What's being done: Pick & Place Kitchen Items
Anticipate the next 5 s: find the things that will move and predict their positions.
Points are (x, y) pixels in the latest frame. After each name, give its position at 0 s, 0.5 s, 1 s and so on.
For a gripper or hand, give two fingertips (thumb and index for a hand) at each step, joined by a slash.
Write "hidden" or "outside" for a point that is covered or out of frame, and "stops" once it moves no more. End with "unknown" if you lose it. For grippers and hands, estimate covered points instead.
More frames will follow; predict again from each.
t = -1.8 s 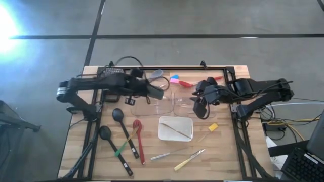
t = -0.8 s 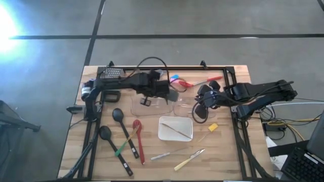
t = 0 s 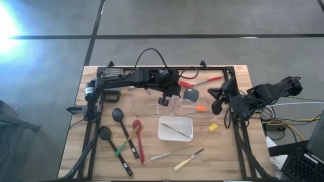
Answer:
gray spatula with wooden handle: (177, 88) (178, 88) (173, 86) (169, 86) (171, 89) (178, 92) stops
robot's left gripper: (177, 89)/(177, 91) (186, 96)/(185, 98) (176, 85)/(176, 87) (164, 87)/(164, 88) (165, 90)/(164, 92) (175, 93)/(175, 95) (176, 92)/(175, 94) (174, 91)/(174, 93) stops
robot's right gripper: (207, 91)/(208, 90) (193, 100)/(193, 99) (192, 100)/(193, 97) (188, 98)/(190, 93) (184, 99)/(187, 92) (196, 103)/(199, 97) (200, 99)/(203, 93) (190, 94)/(192, 88) (180, 93)/(182, 87) (178, 96)/(180, 90) (176, 102)/(178, 96)

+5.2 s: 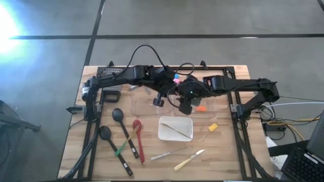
gray spatula with wooden handle: (179, 92) (179, 92) (189, 88) (189, 91) (188, 93) (189, 94) (190, 97) (191, 99) stops
robot's left gripper: (172, 90)/(172, 92) (172, 90)/(172, 92) (165, 79)/(164, 88) (163, 69)/(164, 79) (163, 67)/(164, 78) (163, 67)/(164, 77) (163, 66)/(163, 76) (164, 65)/(165, 75) (156, 65)/(158, 75) (141, 75)/(144, 83) (126, 83)/(131, 90)
robot's right gripper: (177, 99)/(179, 94) (178, 96)/(178, 94) (192, 93)/(193, 91) (192, 97)/(193, 95) (192, 100)/(193, 98) (194, 101)/(195, 100) (194, 104)/(195, 103) (194, 105)/(195, 103) (192, 102)/(194, 98) (216, 93)/(218, 92) (220, 95)/(220, 95)

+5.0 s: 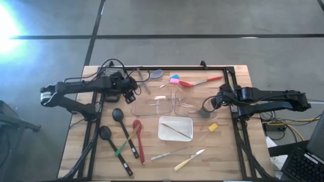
robot's left gripper: (126, 83)/(131, 90) (125, 87)/(129, 94) (129, 87)/(132, 94) (128, 86)/(132, 93) (125, 75)/(130, 82) (120, 69)/(126, 76) (122, 72)/(127, 78) (124, 72)/(129, 79) (125, 71)/(131, 78) stops
robot's right gripper: (220, 95)/(220, 95) (223, 95)/(223, 95) (221, 96)/(221, 96) (216, 95)/(216, 95) (219, 86)/(219, 86) (209, 83)/(209, 83) (199, 85)/(199, 84) (197, 90)/(197, 90) (203, 83)/(203, 83) (205, 71)/(205, 70) (200, 73)/(200, 73)

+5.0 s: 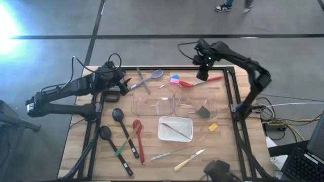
hand on the right: outside (227, 180)/(231, 175) (222, 180)/(226, 176) (217, 178)/(220, 171) (216, 178)/(218, 171) (216, 178)/(218, 171) outside outside outside (220, 180)/(223, 173) (222, 181)/(225, 176)
robot's right gripper: (200, 73)/(200, 73) (200, 80)/(200, 80) (198, 85)/(198, 83) (196, 85)/(195, 81) (198, 86)/(198, 83) (198, 85)/(198, 83) (197, 82)/(197, 82) (197, 76)/(197, 76) (197, 83)/(197, 80) (201, 87)/(201, 83) (202, 86)/(202, 85)

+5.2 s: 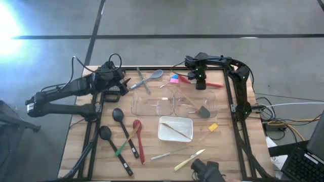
red spoon with metal shaft: (199, 83) (196, 77) (186, 64) (177, 66) (168, 68) (158, 71) (159, 71) (151, 69) (143, 79) (144, 87) (145, 91)
robot's left gripper: (125, 70)/(130, 78) (125, 70)/(130, 77) (130, 69)/(135, 77) (145, 69)/(149, 77) (158, 71)/(160, 81) (166, 74)/(167, 84) (168, 78)/(168, 79) (149, 73)/(149, 75) (130, 72)/(130, 73) (135, 78)/(134, 78) (139, 80)/(138, 81)
robot's right gripper: (201, 86)/(201, 85) (198, 80)/(198, 79) (190, 70)/(190, 69) (176, 73)/(176, 72) (166, 80)/(166, 79) (160, 78)/(160, 77) (161, 79)/(160, 77) (174, 79)/(173, 74) (190, 66)/(191, 62) (191, 65)/(192, 63) (191, 69)/(191, 67)

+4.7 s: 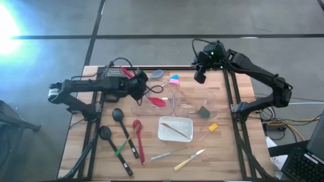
red spoon with metal shaft: (144, 90) (146, 93) (148, 97) (149, 98) (150, 99) (151, 100) stops
robot's left gripper: (138, 79)/(137, 80) (140, 82)/(139, 83) (139, 89)/(138, 90) (139, 91)/(139, 92) (141, 92)/(140, 93) (142, 93)/(141, 93) (143, 88)/(139, 93) (137, 80)/(135, 86) (131, 75)/(132, 82) (143, 77)/(145, 83) (142, 77)/(145, 81)
robot's right gripper: (191, 67)/(191, 65) (190, 70)/(191, 68) (190, 69)/(191, 67) (190, 69)/(191, 67) (190, 69)/(191, 67) (190, 72)/(191, 70) (190, 72)/(190, 70) (190, 71)/(190, 70) (189, 70)/(189, 69) (188, 69)/(188, 67) (182, 64)/(182, 63)

